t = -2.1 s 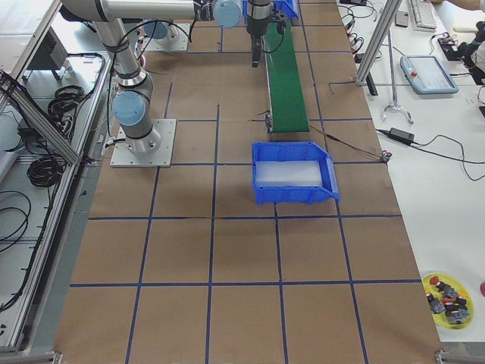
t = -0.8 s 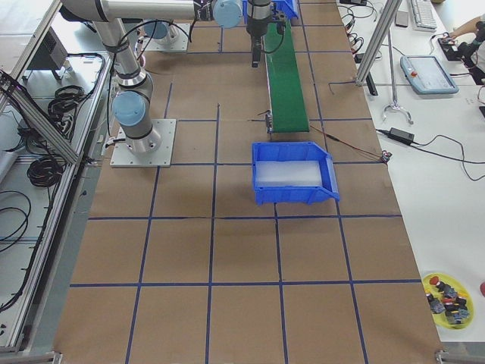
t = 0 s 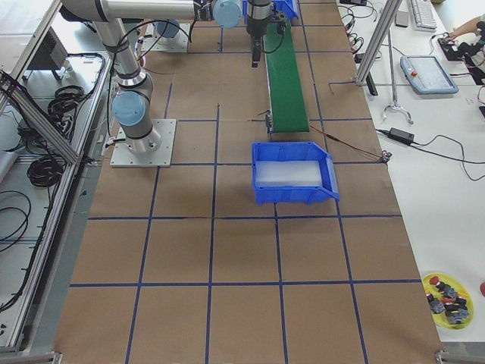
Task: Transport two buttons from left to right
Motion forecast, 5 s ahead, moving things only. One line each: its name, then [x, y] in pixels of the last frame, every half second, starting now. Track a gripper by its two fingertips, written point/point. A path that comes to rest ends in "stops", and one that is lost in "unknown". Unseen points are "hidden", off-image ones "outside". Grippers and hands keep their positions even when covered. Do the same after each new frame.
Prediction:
robot's left gripper: outside outside outside outside outside/[252, 1] outside/[253, 6] [254, 3]/[253, 11] [255, 6]/[254, 13] [256, 8]/[256, 11] outside outside

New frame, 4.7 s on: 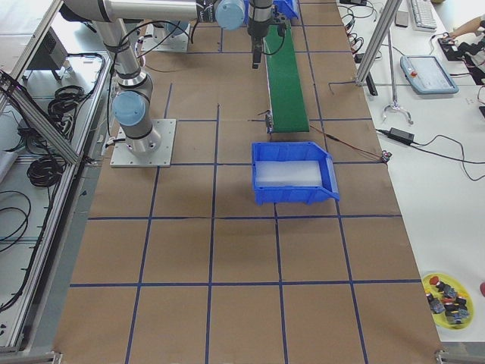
yellow-capped push button: hidden hidden hidden [277, 20] [277, 23] [277, 28] [277, 33] [277, 37] [278, 40] [278, 43] [279, 46]
robot's left gripper: outside outside outside [274, 13]/[275, 17] [274, 25]/[276, 29] [273, 30]/[275, 34] [276, 28]/[278, 34] [281, 9]/[284, 18] outside outside outside

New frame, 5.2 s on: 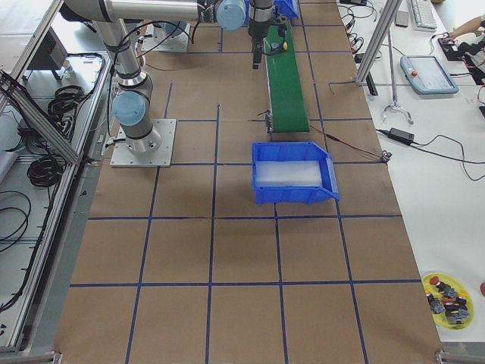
yellow-capped push button: [279, 47] [279, 50] [280, 52] [280, 55] [280, 58] [281, 60] [282, 64] [282, 67] [283, 70] [283, 73] [283, 76]
robot's left gripper: outside outside outside/[271, 2] [272, 3]/[271, 10] [272, 5]/[272, 12] [274, 6]/[273, 11] [275, 6]/[274, 9] outside outside outside outside
robot's right gripper: [254, 54]/[255, 68] [254, 54]/[255, 69] [254, 54]/[255, 69] [254, 54]/[255, 69] [254, 54]/[255, 69] [254, 54]/[255, 69] [254, 54]/[255, 69] [254, 54]/[255, 69] [260, 59]/[261, 74] [272, 65]/[273, 80] [274, 69]/[274, 84]

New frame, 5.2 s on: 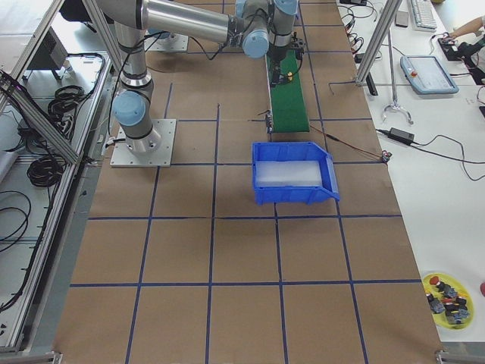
yellow-capped push button: [283, 77] [284, 81] [285, 84] [285, 88] [286, 91] [286, 94] [287, 95] [287, 95] [299, 102] [294, 124] [284, 151]
robot's left gripper: [282, 3]/[282, 7] [280, 19]/[281, 23] [280, 25]/[280, 29] [282, 20]/[282, 27] [284, 8]/[284, 18] outside outside outside stops
robot's right gripper: [272, 72]/[273, 86] [275, 76]/[275, 90] [281, 79]/[281, 94] [286, 81]/[286, 96] [286, 83]/[286, 99] [286, 87]/[286, 102] [285, 91]/[285, 105] [286, 93]/[286, 100] [296, 92]/[297, 100] [293, 135]/[294, 144] [283, 162]/[283, 171]

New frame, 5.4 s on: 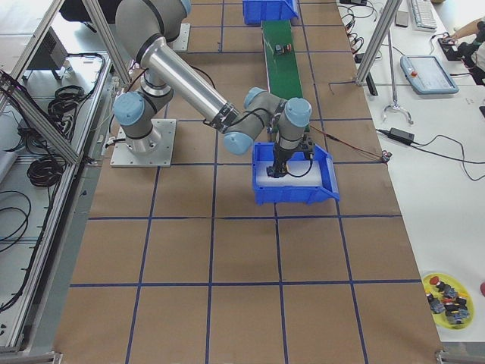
red-capped push button: [283, 49] [283, 51] [284, 53] [284, 56] [285, 59] [285, 61] [286, 63] [286, 66] [286, 68] [286, 70] [287, 73]
robot's right gripper: [275, 168]/[276, 177] [273, 172]/[274, 181] [274, 174]/[275, 183] [276, 167]/[279, 186] [282, 161]/[285, 179] [285, 133]/[288, 151] [279, 91]/[284, 107] [275, 68]/[281, 85] [269, 62]/[273, 79] [265, 65]/[268, 82] [265, 68]/[267, 85]

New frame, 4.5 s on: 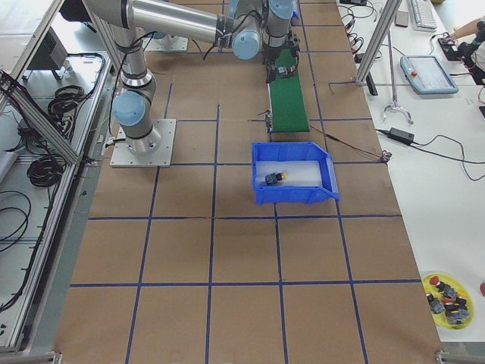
red-capped push button: [286, 71] [287, 73] [288, 76] [288, 79] [289, 82] [289, 85] [290, 88] [290, 92] [291, 94] [292, 96] [292, 99]
robot's right gripper: [265, 65]/[268, 82] [265, 68]/[267, 85] [269, 72]/[270, 88] [270, 75]/[272, 91] [270, 77]/[272, 93] [276, 79]/[278, 95] [282, 80]/[285, 96] [288, 83]/[290, 99] [288, 86]/[289, 102] [289, 91]/[291, 106] [291, 99]/[291, 106]

